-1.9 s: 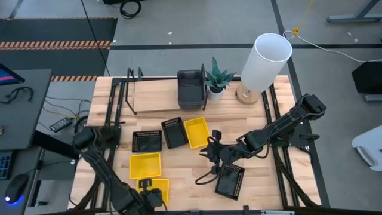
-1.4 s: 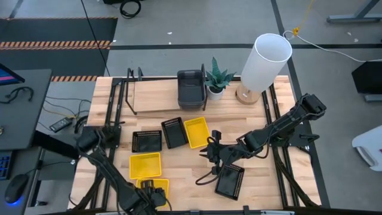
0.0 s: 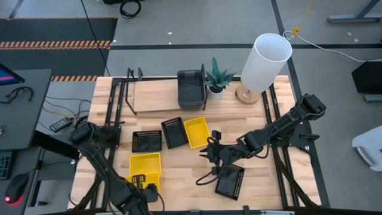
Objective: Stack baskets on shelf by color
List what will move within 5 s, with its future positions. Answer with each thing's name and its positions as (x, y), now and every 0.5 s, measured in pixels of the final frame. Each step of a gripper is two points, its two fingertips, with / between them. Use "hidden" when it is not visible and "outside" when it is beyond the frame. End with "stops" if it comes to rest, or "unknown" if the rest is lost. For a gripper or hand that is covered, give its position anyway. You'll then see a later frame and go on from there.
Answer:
yellow plastic basket: (143, 186) (144, 177) (145, 167) (146, 165) (146, 165) (146, 165) (151, 164) (174, 158) (189, 141) (197, 127) (199, 127)
yellow plastic basket: (145, 165) (145, 165) (145, 165) (146, 166) (146, 166) (146, 166) (151, 165) (174, 158) (189, 142) (197, 127) (199, 128)
robot's left gripper: (144, 200)/(144, 200) (147, 182)/(147, 183) (147, 176)/(147, 177) (148, 174)/(148, 179) (149, 175)/(150, 185) (146, 174)/(147, 181) (150, 182)/(150, 182) (171, 175)/(171, 175) (182, 146)/(182, 146) (189, 129)/(189, 129) (190, 132)/(190, 132)
robot's right gripper: (200, 155)/(200, 152) (200, 155)/(200, 152) (199, 155)/(200, 152) (199, 155)/(200, 152) (199, 155)/(200, 152) (199, 156)/(199, 153) (204, 161)/(204, 157) (214, 163)/(214, 160) (218, 163)/(218, 160) (219, 161)/(219, 158) (221, 159)/(221, 156)

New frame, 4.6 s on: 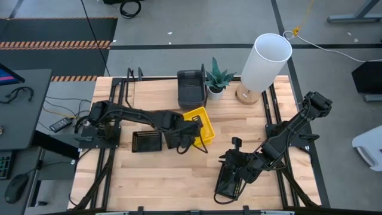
yellow plastic basket: (199, 124) (199, 128) (198, 130) stops
black plastic basket: (230, 182) (229, 180) (229, 180) (229, 180) (229, 181) (229, 181) (226, 179) (216, 171) (209, 165) stops
robot's left gripper: (190, 129)/(189, 129) (190, 131)/(189, 131) (189, 133)/(187, 134) (193, 131)/(185, 135) (191, 141)/(188, 147) (184, 151)/(182, 156) (181, 154)/(179, 159) (174, 154)/(172, 160) (193, 164)/(192, 170) (211, 177)/(209, 187) (212, 177)/(211, 187)
robot's right gripper: (219, 161)/(219, 158) (222, 159)/(222, 156) (223, 159)/(223, 156) (223, 159)/(223, 155) (227, 162)/(227, 159) (230, 167)/(231, 160) (230, 167)/(231, 161) (207, 156)/(209, 151) (208, 150)/(209, 144) (229, 134)/(232, 129) (232, 135)/(235, 130)

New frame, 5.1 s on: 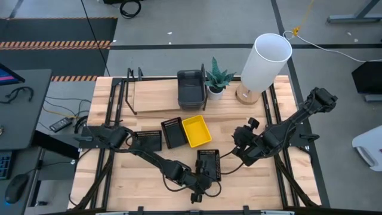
black plastic basket: (209, 165) (206, 161) (195, 151) (177, 135) (174, 131) (174, 133) stops
black plastic basket: (147, 141) (147, 141) (147, 141) (147, 141) (147, 141) (147, 141) (147, 141) (147, 141) (149, 140) (163, 136) (173, 135)
robot's left gripper: (211, 177)/(210, 187) (207, 180)/(207, 181) (194, 169)/(194, 169) (178, 146)/(178, 146) (178, 144)/(178, 145) (178, 144)/(180, 150) (156, 147)/(158, 153) (149, 147)/(150, 151) (148, 149)/(148, 149) (164, 141)/(164, 141) (165, 144)/(165, 144)

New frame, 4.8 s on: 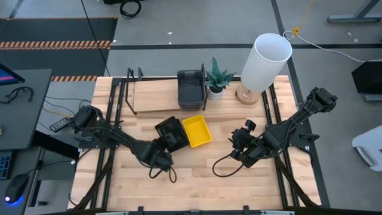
black plastic basket: (175, 134) (175, 136) (176, 138) (176, 139) (176, 139) (174, 137) (171, 136) (168, 119) (167, 103) (167, 98) (167, 98)
black plastic basket: (175, 134) (175, 136) (176, 138) (176, 139) (176, 139) (174, 138) (171, 136) (168, 119) (167, 104) (167, 99) (167, 98)
black plastic basket: (172, 134) (174, 136) (175, 138) (176, 139) (176, 139) (174, 137) (171, 135) (168, 118) (167, 102) (167, 98) (167, 97)
robot's left gripper: (166, 139)/(166, 139) (167, 144)/(166, 145) (175, 144)/(170, 148) (188, 148)/(189, 155) (189, 147)/(191, 153) (182, 149)/(184, 154) (174, 149)/(174, 150) (168, 132)/(168, 132) (168, 114)/(167, 115) (168, 105)/(168, 109) (172, 111)/(172, 118)

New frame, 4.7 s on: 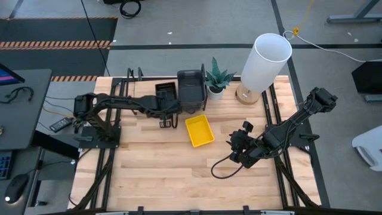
yellow plastic basket: (199, 131) (199, 131) (199, 131) (199, 131) (196, 130) (179, 121) (158, 110) (141, 101) stops
yellow plastic basket: (199, 131) (199, 131) (199, 131) (199, 131) (197, 131) (179, 122) (158, 111) (142, 102) stops
yellow plastic basket: (199, 131) (199, 131) (199, 131) (199, 131) (197, 131) (180, 122) (159, 111) (142, 103) stops
robot's left gripper: (167, 105)/(168, 112) (179, 117)/(179, 123) (203, 139)/(204, 144) (204, 140)/(206, 150) (200, 142)/(201, 146) (186, 148)/(187, 148) (163, 131)/(163, 131) (144, 114)/(145, 115) (143, 113)/(143, 114) (143, 108)/(143, 111) (142, 102)/(143, 109)

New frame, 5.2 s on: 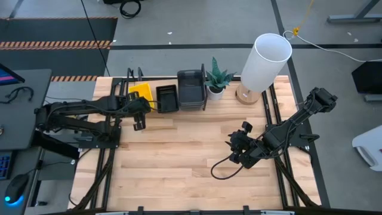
robot's left gripper: (144, 108)/(145, 113) (151, 104)/(154, 109) (150, 106)/(151, 111) (147, 109)/(148, 111) (146, 108)/(147, 111) (146, 105)/(149, 112) (161, 113)/(162, 119) (157, 115)/(158, 119) (153, 118)/(153, 119) (152, 121)/(152, 121) (153, 121)/(153, 122)
robot's right gripper: (226, 142)/(228, 136) (225, 142)/(228, 136) (225, 142)/(228, 136) (225, 142)/(228, 136) (225, 142)/(228, 136) (226, 141)/(229, 135) (223, 141)/(223, 138) (230, 132)/(230, 131) (234, 126)/(234, 125) (235, 122)/(235, 122) (235, 119)/(235, 118)

